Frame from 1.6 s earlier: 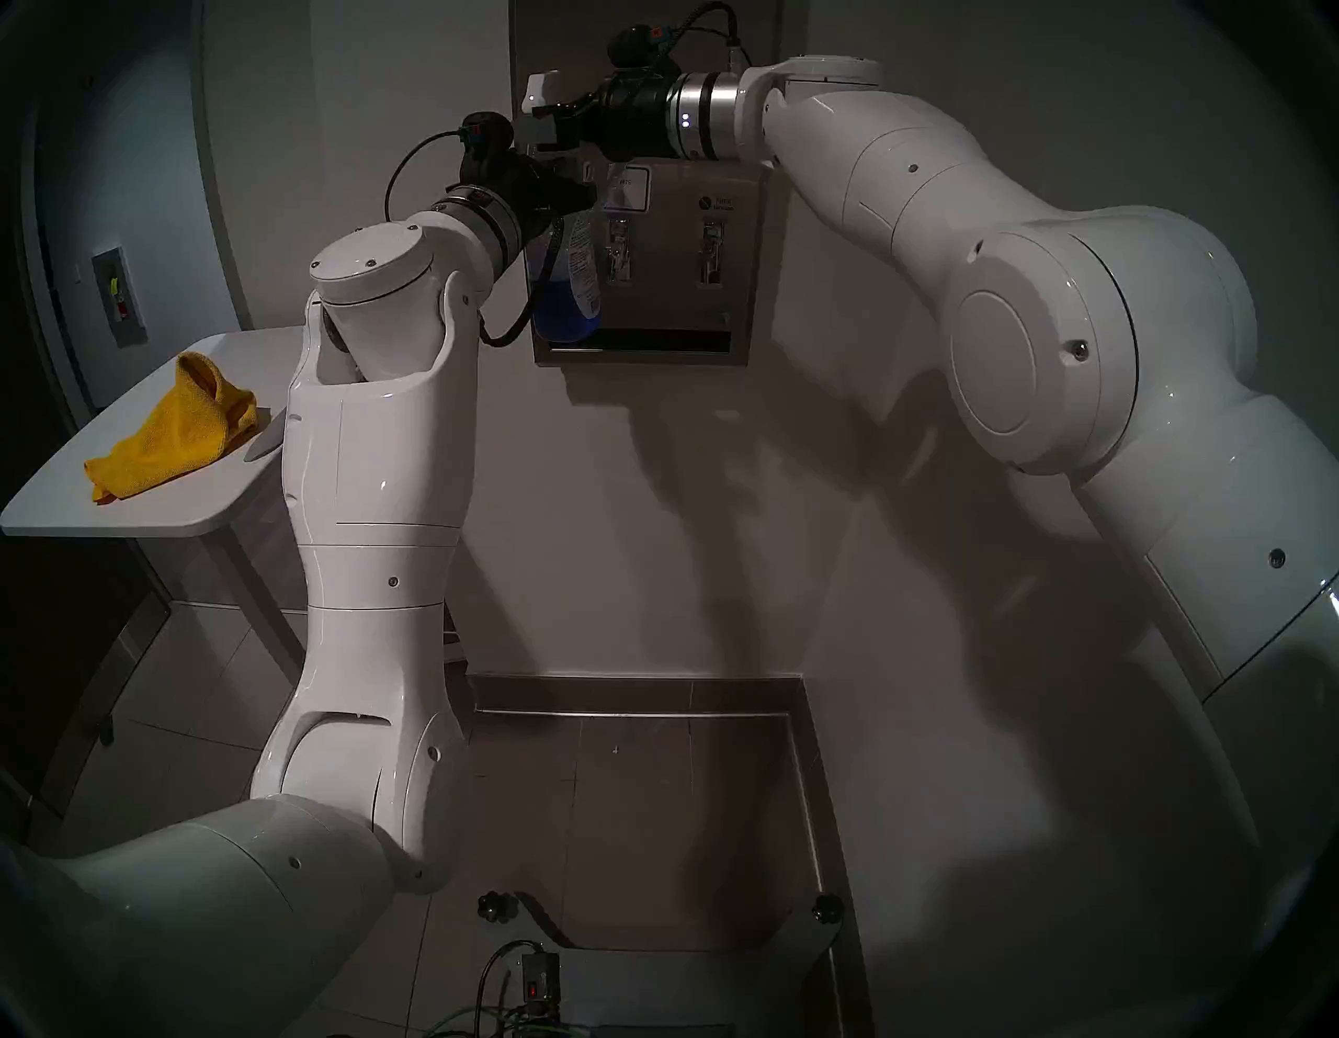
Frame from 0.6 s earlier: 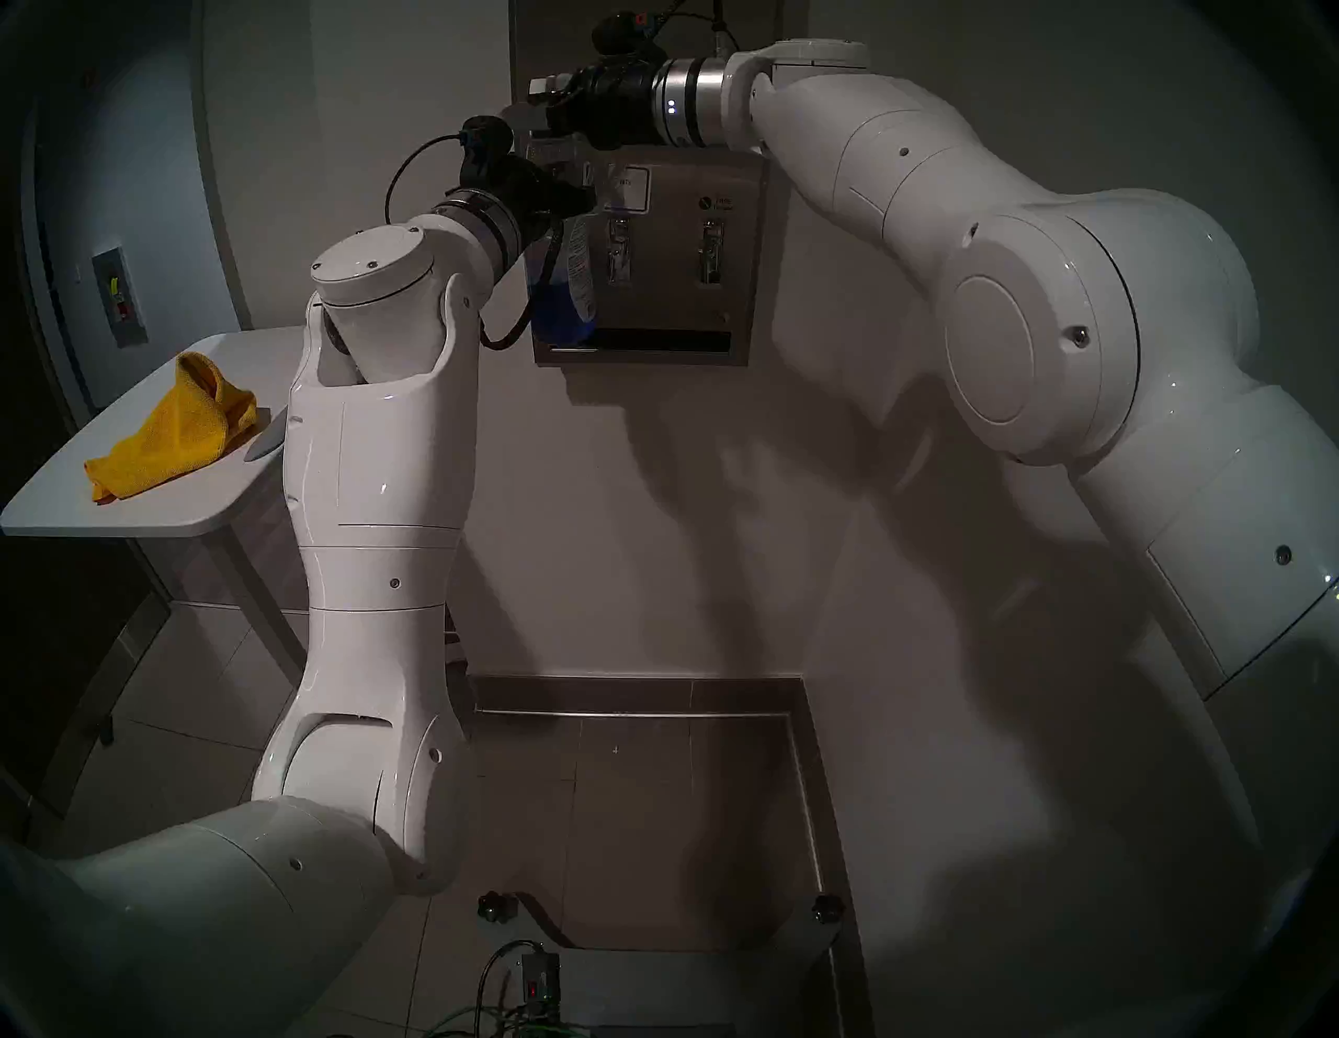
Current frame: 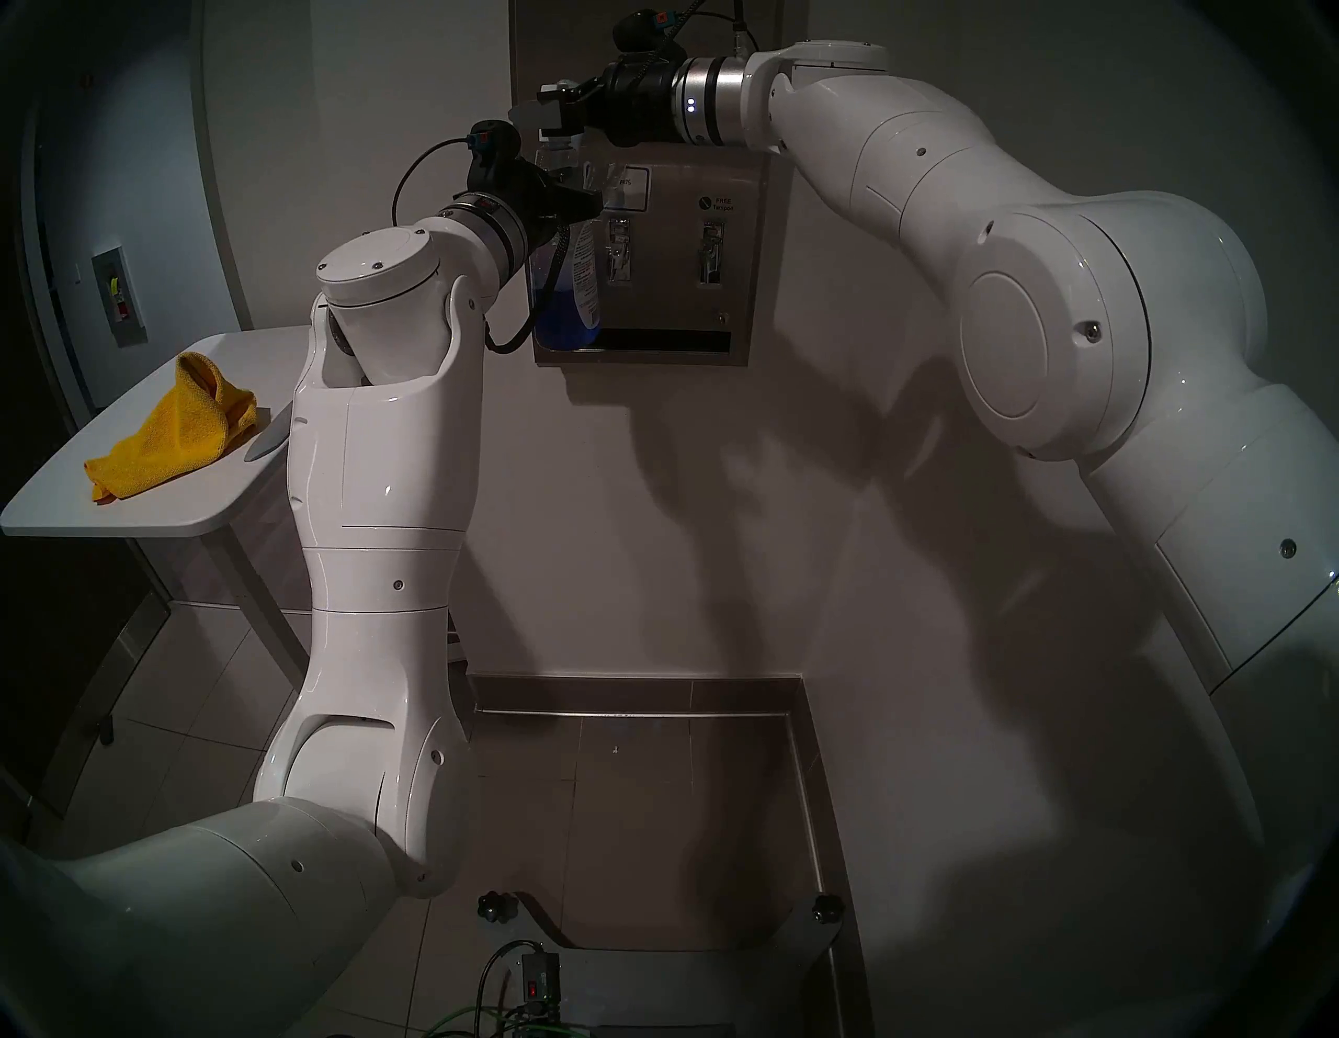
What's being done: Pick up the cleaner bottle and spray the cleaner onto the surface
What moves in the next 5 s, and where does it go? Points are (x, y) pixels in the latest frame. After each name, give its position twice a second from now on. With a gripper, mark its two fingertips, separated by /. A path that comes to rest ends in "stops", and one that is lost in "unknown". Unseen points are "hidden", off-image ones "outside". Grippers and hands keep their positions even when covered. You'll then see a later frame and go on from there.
robot's left gripper: (543, 173)/(565, 173) (547, 177)/(569, 177) (542, 178)/(564, 178) (534, 161)/(556, 160) (527, 156)/(550, 155) (526, 156)/(549, 156) (539, 158)/(561, 158) (542, 174)/(564, 174) (538, 189)/(560, 189) (533, 189)/(555, 189) (539, 201)/(560, 201)
robot's right gripper: (587, 96)/(544, 106) (609, 99)/(571, 108) (649, 96)/(615, 105) (660, 104)/(624, 125) (634, 116)/(598, 143) (633, 119)/(599, 149) (660, 149)/(622, 175) (660, 220)/(624, 243) (650, 254)/(614, 277) (644, 255)/(610, 279) (697, 297)/(663, 315)

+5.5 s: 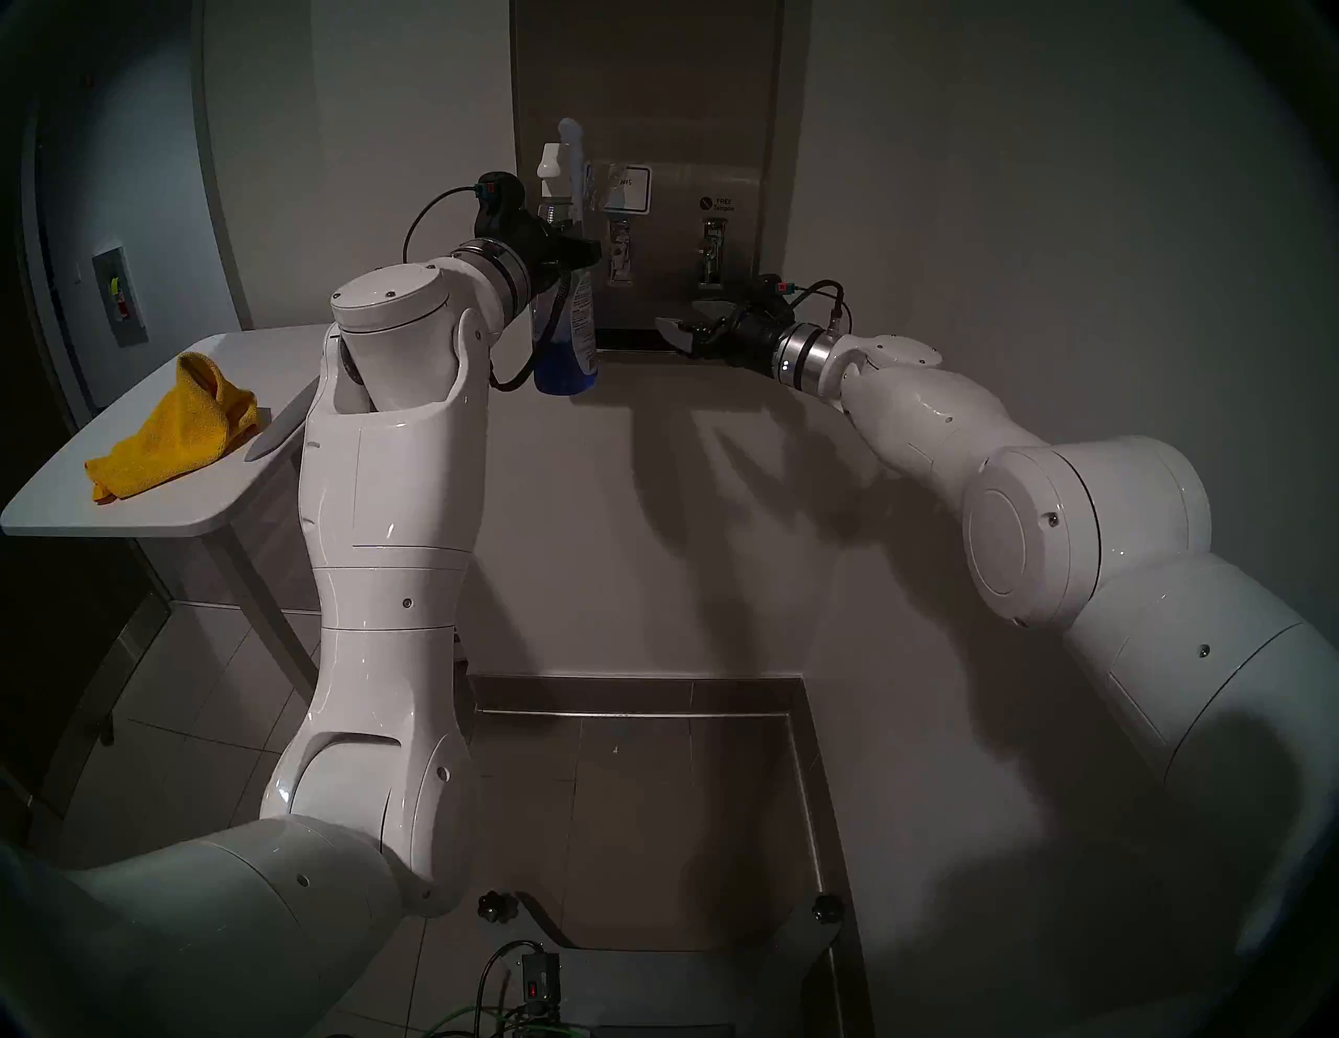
spray bottle with blue cleaner: (561, 280) (564, 303) (567, 331) (563, 345) (535, 323) (488, 289) (427, 272) (370, 266) (326, 280) (297, 308) (286, 313)
robot's left gripper: (545, 228)/(565, 228) (549, 251)/(569, 251) (554, 282)/(574, 282) (553, 299)/(572, 299) (520, 274)/(540, 274) (469, 234)/(490, 234) (406, 215)/(427, 214) (349, 208)/(371, 207) (300, 223)/(322, 222) (265, 260)/(287, 257) (241, 261)/(262, 258)
robot's right gripper: (716, 314)/(682, 327) (717, 313)/(681, 323) (718, 314)/(681, 322) (729, 329)/(690, 334) (750, 445)/(713, 446) (762, 533)/(725, 530) (770, 604)/(734, 598) (779, 652)/(741, 642) (787, 685)/(749, 672) (797, 710)/(758, 694) (804, 728)/(766, 709)

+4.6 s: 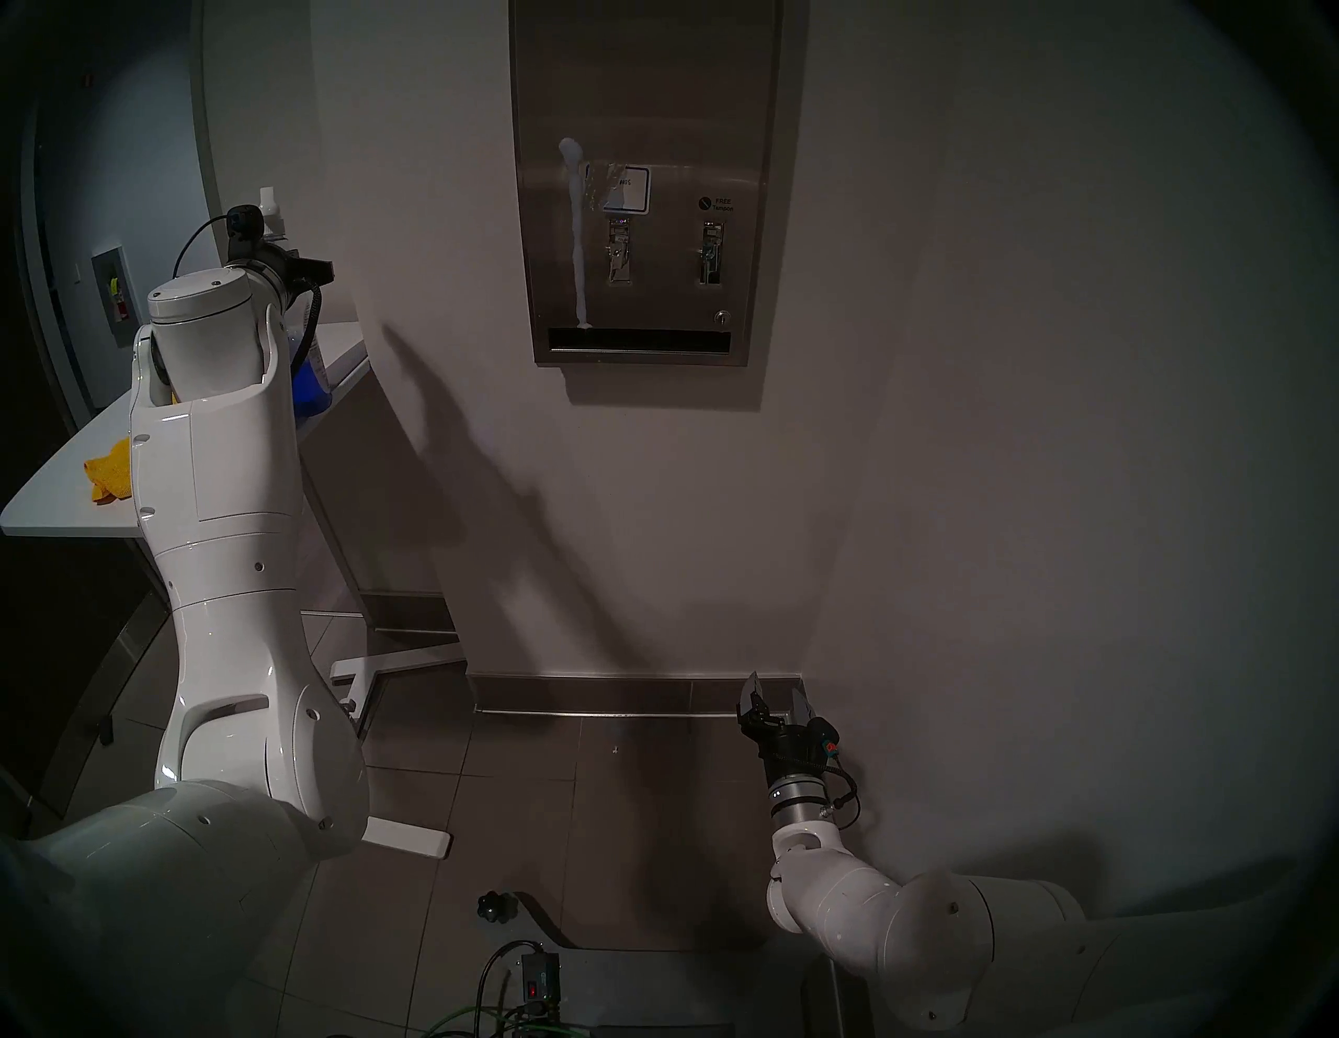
spray bottle with blue cleaner: (291, 314) (285, 313) (280, 311) (274, 310) (271, 311) (267, 313) (268, 312) (267, 311) (262, 314) (256, 317) (250, 321)
robot's left gripper: (261, 260)/(282, 258) (238, 261)/(259, 258) (236, 259)/(256, 256) (246, 255)/(266, 253) (243, 254)/(263, 252) (238, 255)/(258, 253) (241, 253)/(260, 251) (244, 251)/(263, 249) (238, 254)/(258, 253) (230, 259)/(249, 257) (227, 261)/(246, 260)
robot's right gripper: (799, 714)/(760, 697) (805, 731)/(766, 711) (807, 739)/(771, 715) (811, 744)/(776, 718) (819, 748)/(786, 719) (829, 752)/(797, 721) (837, 753)/(808, 720) (842, 755)/(814, 721) (847, 759)/(819, 724) stops

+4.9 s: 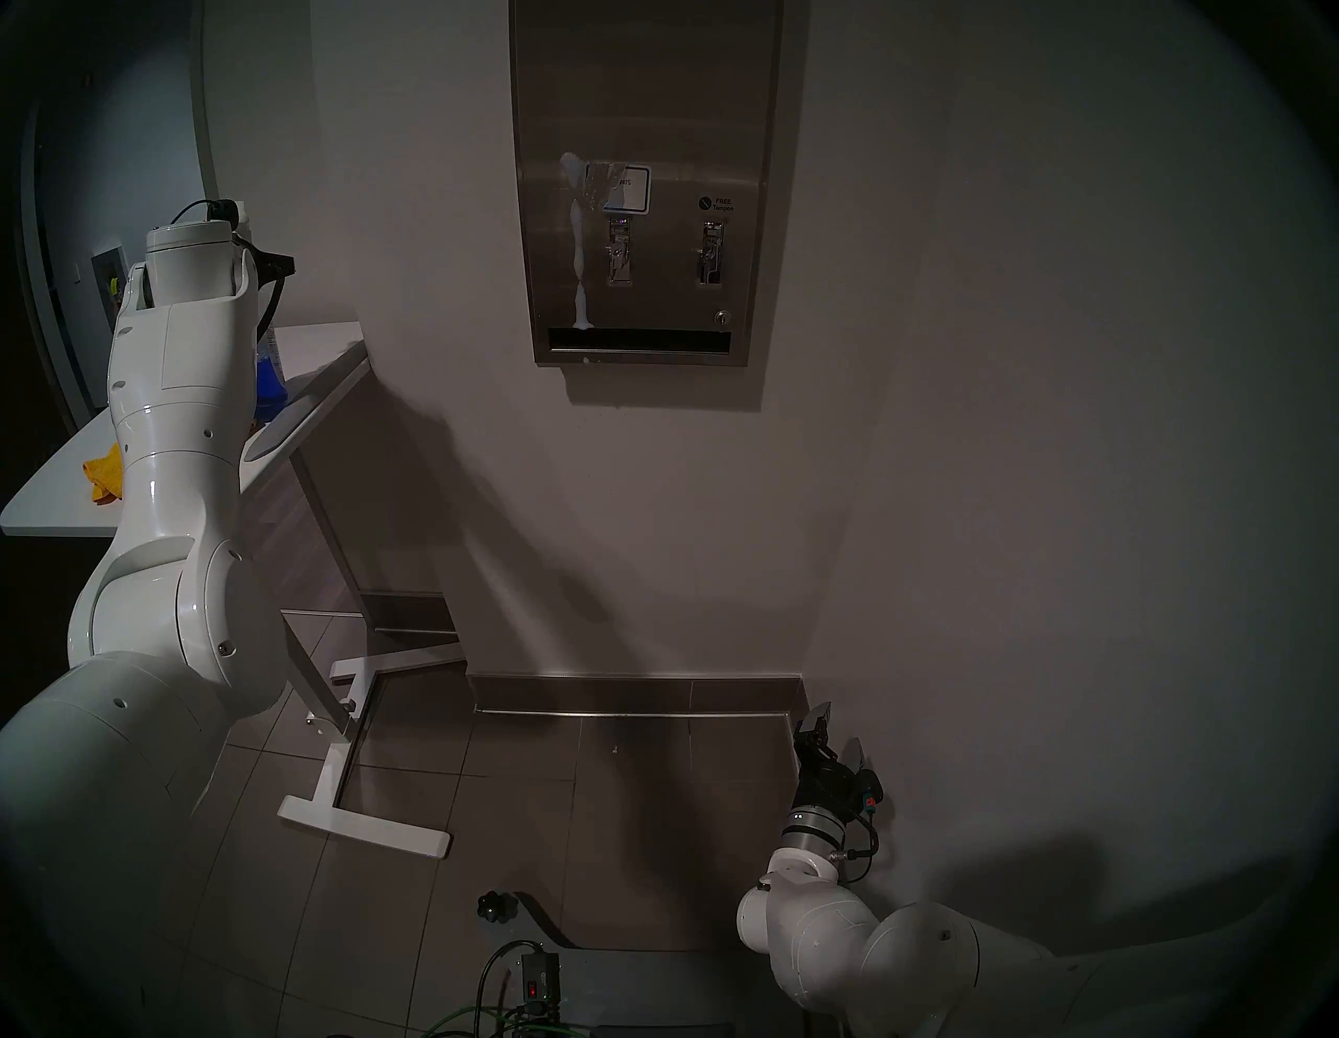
robot's left gripper: (228, 261)/(246, 259) (225, 261)/(243, 260) (220, 262)/(239, 260) (216, 262)/(234, 261) (213, 263)/(232, 261) (210, 263)/(229, 262) (204, 261)/(229, 259) (185, 253)/(243, 249) (176, 223)/(231, 216) (180, 175)/(229, 161) (212, 128)/(259, 110)

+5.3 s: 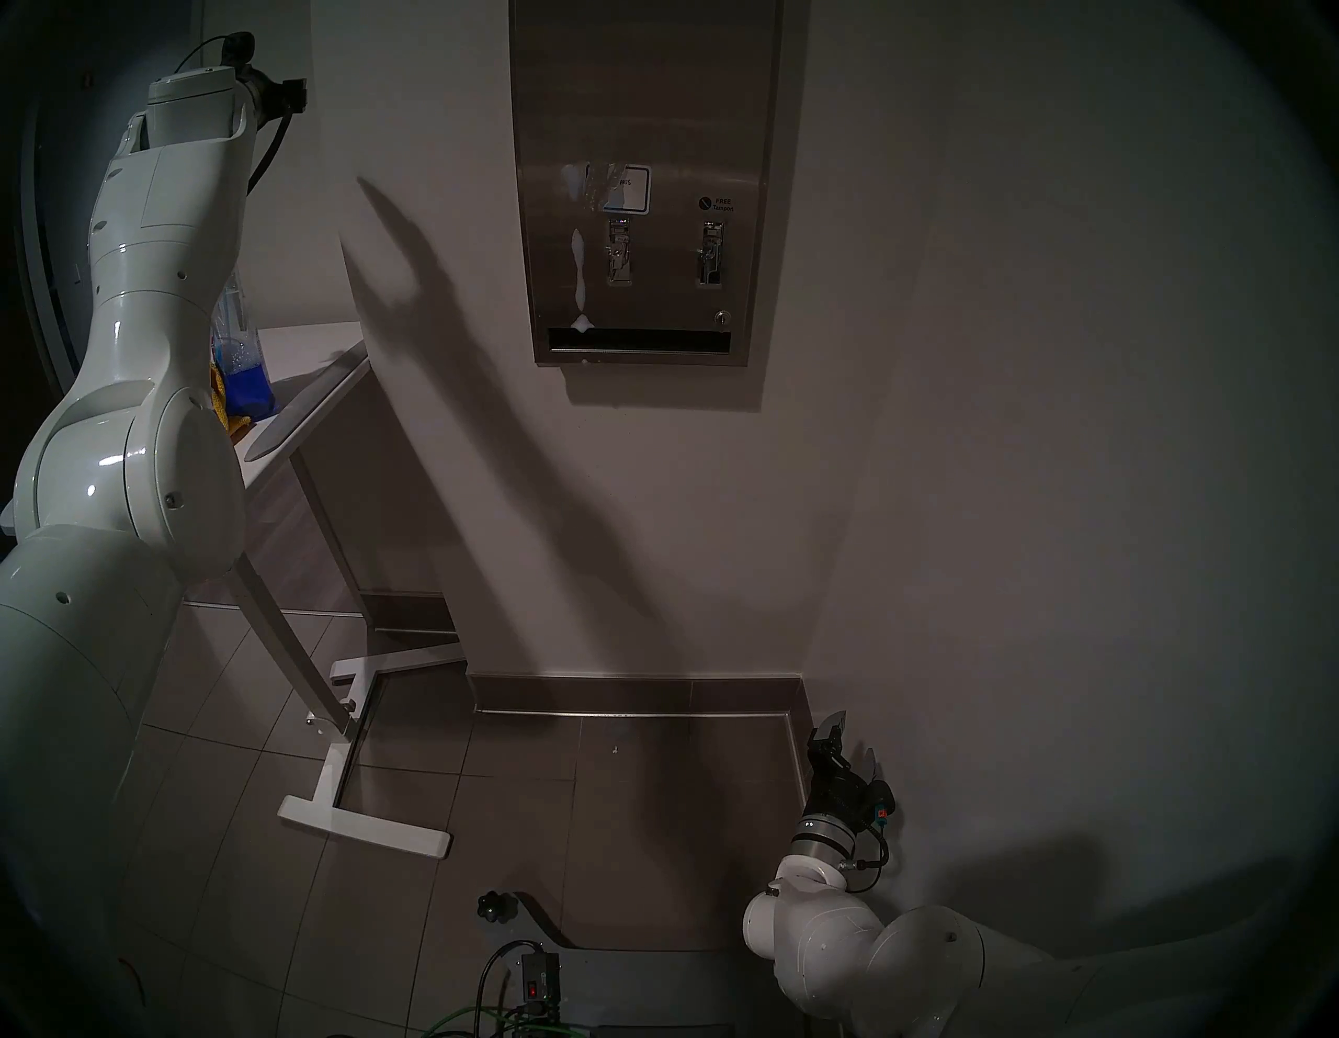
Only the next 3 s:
robot's left gripper: (235, 104)/(285, 87) (296, 71)/(298, 71) (322, 63)/(333, 61) (311, 65)/(373, 57) (311, 76)/(372, 66) (310, 81)/(371, 69) (306, 103)/(366, 92)
robot's right gripper: (865, 774)/(840, 736) (866, 763)/(839, 727) (870, 754)/(843, 718) (874, 746)/(847, 711) (879, 737)/(852, 703) (884, 730)/(856, 696) (888, 725)/(860, 691)

